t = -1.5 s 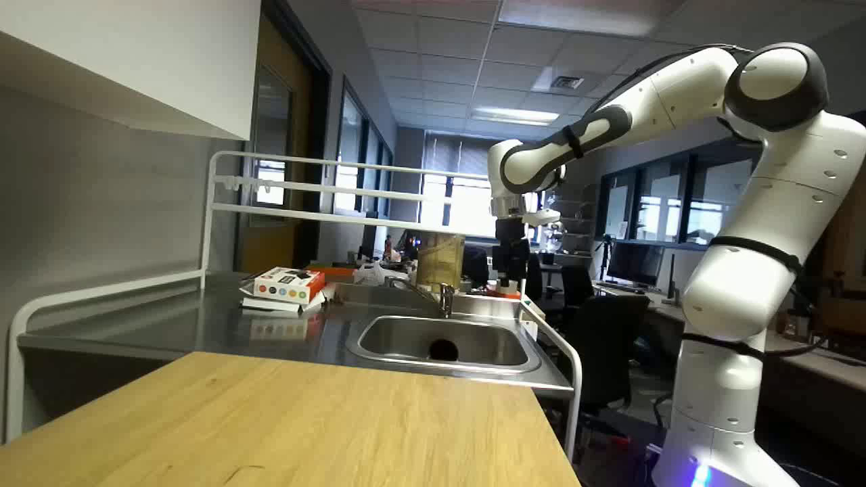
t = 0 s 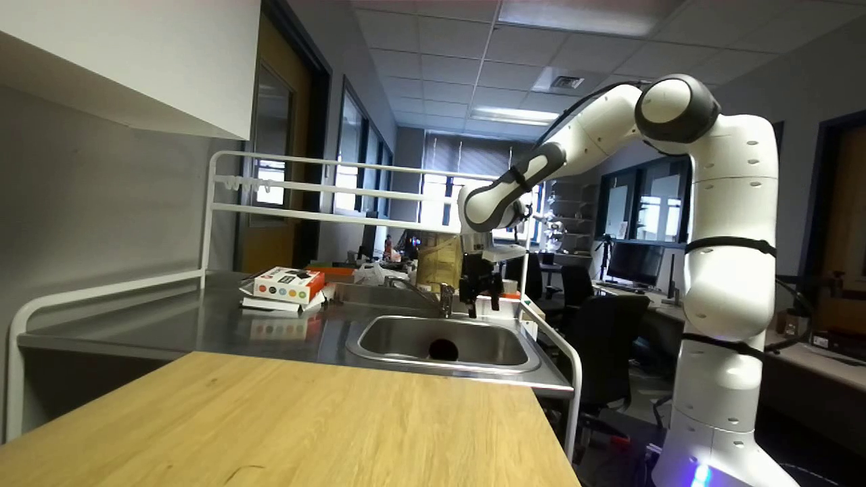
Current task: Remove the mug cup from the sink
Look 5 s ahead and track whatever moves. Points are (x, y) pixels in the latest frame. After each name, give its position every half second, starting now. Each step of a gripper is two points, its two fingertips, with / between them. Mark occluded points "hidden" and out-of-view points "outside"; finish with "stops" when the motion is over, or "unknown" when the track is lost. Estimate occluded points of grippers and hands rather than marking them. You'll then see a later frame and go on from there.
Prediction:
brown mug: (444, 353) (444, 353) (444, 353) (446, 354) (452, 354) (460, 354) (473, 350) (474, 347) (475, 345) (477, 333) (479, 327)
gripper: (496, 309)/(475, 316) (481, 335)/(458, 344) (472, 347)/(451, 356) (463, 351)/(455, 354) (460, 350)/(457, 352) (475, 345)/(472, 346) (490, 338)/(487, 340) (490, 336)/(487, 337) (489, 334)/(486, 335) (491, 315)/(489, 317) (489, 311)/(487, 313)

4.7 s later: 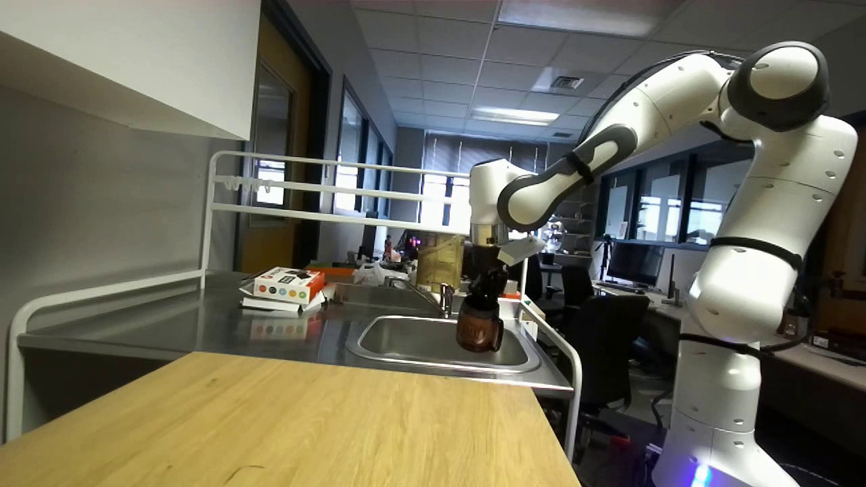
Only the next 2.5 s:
brown mug: (478, 327) (479, 332) (481, 343) stops
gripper: (491, 311)/(489, 313) (487, 314)/(485, 316) (484, 325)/(483, 326) (484, 330)/(484, 332) (485, 324)/(484, 335) (488, 316)/(486, 333)

